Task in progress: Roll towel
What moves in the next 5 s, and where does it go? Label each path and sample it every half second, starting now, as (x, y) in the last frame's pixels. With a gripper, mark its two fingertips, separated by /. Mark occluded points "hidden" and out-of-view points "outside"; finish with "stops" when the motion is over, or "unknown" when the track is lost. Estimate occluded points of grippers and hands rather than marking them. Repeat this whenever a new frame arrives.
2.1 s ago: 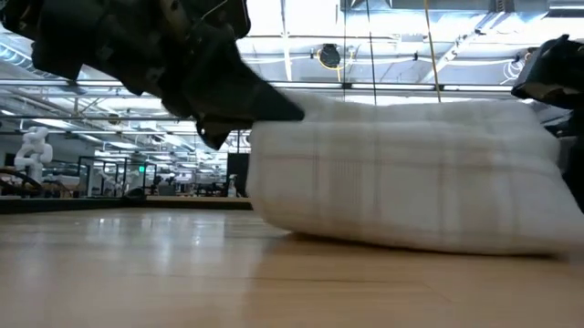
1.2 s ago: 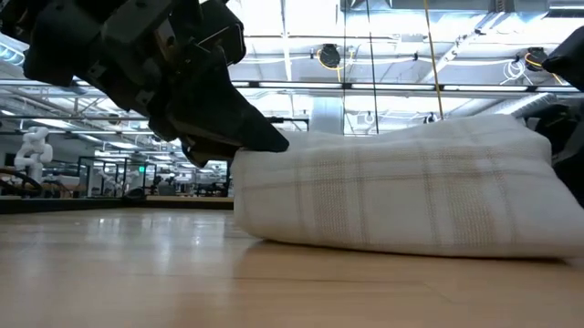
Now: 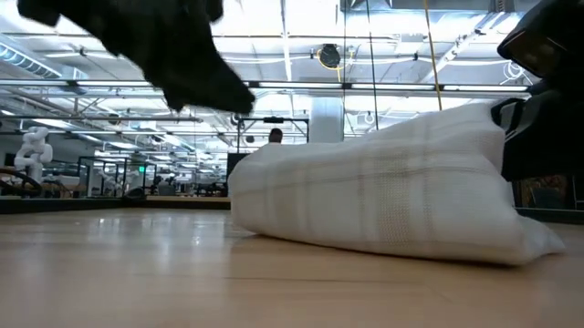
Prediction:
white plaid towel: (394, 188) (404, 187) (438, 184) (461, 185) (463, 190) (447, 192) (447, 191) (447, 191) (431, 183) (415, 177) (411, 181)
robot's left gripper: (251, 113)/(253, 104) (309, 214)/(306, 209) (391, 239)/(408, 243) (389, 226)/(408, 227) (396, 212)/(415, 210) (305, 146)/(316, 150) (387, 56)/(426, 32) (410, 108)/(463, 103) (410, 133)/(413, 133) (396, 88)/(398, 89) (390, 102)/(391, 103)
robot's right gripper: (462, 182)/(462, 181) (456, 182)/(456, 182) (469, 182)/(469, 182) (496, 159)/(496, 159) (489, 199)/(490, 201) (479, 195)/(478, 196) (554, 155)/(537, 168) (577, 218)/(570, 218) (532, 249)/(531, 249) (522, 253)/(522, 253) (516, 253)/(516, 253)

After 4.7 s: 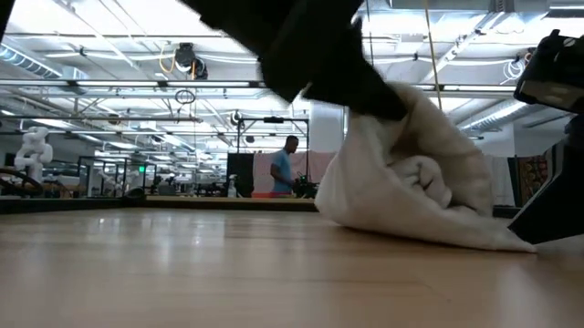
white plaid towel: (412, 176) (411, 185) (412, 187) (409, 188) (389, 194) (369, 197) (373, 185) (367, 177) (354, 178) (354, 183) (352, 185)
robot's left gripper: (398, 101)/(399, 102) (383, 131)/(384, 132) (377, 122)/(390, 122) (311, 102)/(324, 116) (330, 181)/(334, 180) (289, 195)/(290, 195) (279, 150)/(281, 149) (254, 92)/(254, 90) (169, 96)/(124, 104) (186, 85)/(128, 154) (257, 142)/(209, 237)
robot's right gripper: (516, 253)/(516, 253) (515, 252)/(515, 252) (500, 186)/(499, 189) (447, 187)/(457, 196) (436, 206)/(437, 206) (425, 211)/(425, 210) (469, 196)/(463, 193) outside/(577, 129) outside/(474, 107) outside/(490, 76) (417, 204)/(393, 137)

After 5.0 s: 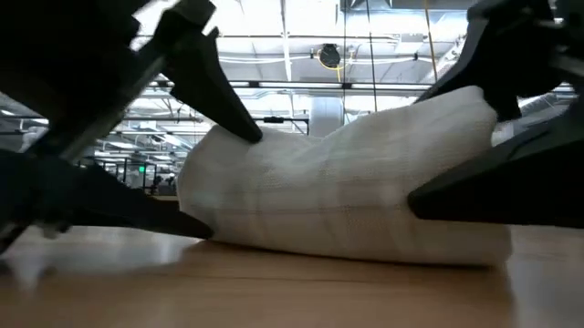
white plaid towel: (352, 185) (376, 195) (363, 180) (376, 183) (398, 193) (400, 194) (414, 194) (365, 153) (378, 146) (394, 156) (400, 156)
robot's left gripper: (257, 142)/(209, 237) (262, 191)/(249, 212) (224, 115)/(221, 115) (244, 107)/(240, 104) (222, 123)/(165, 141) (234, 74)/(121, 176) (302, 169)/(277, 221) (171, 152)/(167, 155) (191, 136)/(186, 136) (202, 148)/(197, 147) (228, 161)/(225, 159)
robot's right gripper: (417, 204)/(393, 137) (417, 208)/(413, 196) (446, 179)/(447, 180) (543, 208)/(539, 210) (570, 202)/(566, 203) (565, 198)/(561, 200) (558, 197)/(554, 199) (429, 143)/(427, 144) (481, 127)/(478, 132) (561, 157)/(554, 164) outside/(566, 55)

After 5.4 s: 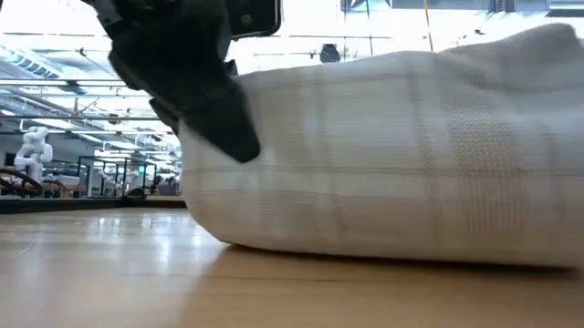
white plaid towel: (401, 154) (393, 171) (393, 164) (385, 156) (375, 150) (385, 148) (407, 160) (399, 179) (389, 190) (365, 159) (349, 162)
robot's left gripper: (249, 157)/(248, 154) (250, 157)/(250, 154) (274, 139)/(273, 128) (256, 26)/outside (264, 77)/(233, 90) (286, 129)/(282, 128) (289, 197)/(286, 192) (304, 190)/(304, 184) (304, 188)/(301, 173) (203, 112)/(179, 91) outside
robot's right gripper: outside (479, 118)/(456, 104) (458, 169)/(458, 168) (463, 155)/(462, 155) (431, 100)/(431, 101) (480, 69)/(479, 71) outside/(529, 82) (580, 108)/(500, 130) (480, 193)/(476, 193) (447, 122)/(446, 122) (453, 130)/(453, 131)

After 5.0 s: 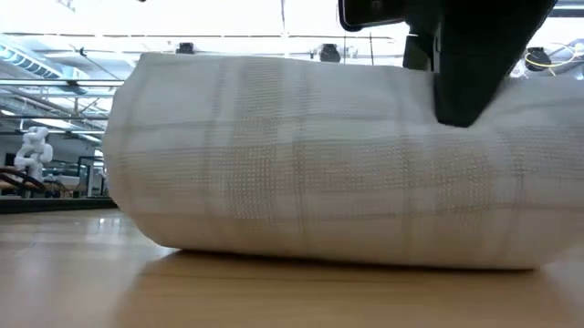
white plaid towel: (349, 162) (322, 157) (282, 155) (288, 179) (326, 187) (344, 184) (343, 196) (329, 198) (319, 201) (321, 204) (324, 203)
robot's left gripper: outside (223, 50)/(198, 43) (176, 2)/outside (224, 135)/(197, 141) (253, 183)/(244, 184) (275, 193)/(271, 192) (274, 192)/(270, 190) (254, 143)/(249, 140) (245, 173)/(243, 173) (272, 98)/(271, 97) (261, 196)/(260, 196)
robot's right gripper: (453, 130)/(453, 131) (430, 97)/(430, 99) (385, 90)/(385, 92) (365, 124)/(365, 126) (383, 132)/(377, 162) (384, 39)/(376, 65) (303, 125)/(303, 125) (308, 204)/(308, 204) (312, 210)/(312, 210) (311, 209)/(311, 209) (310, 199)/(310, 199)

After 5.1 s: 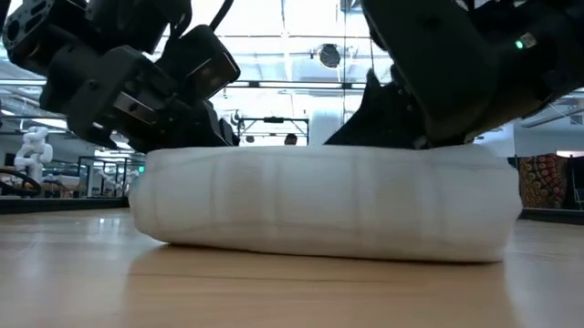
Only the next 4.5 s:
white plaid towel: (325, 203) (320, 199) (314, 195) stops
robot's left gripper: (260, 193)/(260, 192) (254, 189)/(253, 188) (265, 90)/(264, 89) (244, 65)/(243, 63) (220, 147)/(219, 146) (222, 132)/(221, 132) (205, 135)/(204, 134) (218, 23)/(217, 22) (192, 83)/(192, 82) (189, 104)/(189, 103)
robot's right gripper: (311, 182)/(311, 182) (314, 137)/(314, 137) (304, 133)/(304, 133) (303, 80)/(303, 80) (318, 142)/(318, 142) (316, 105)/(316, 105) (340, 145)/(340, 145) (419, 63)/(419, 63) (497, 101)/(497, 101) (495, 123)/(495, 123)

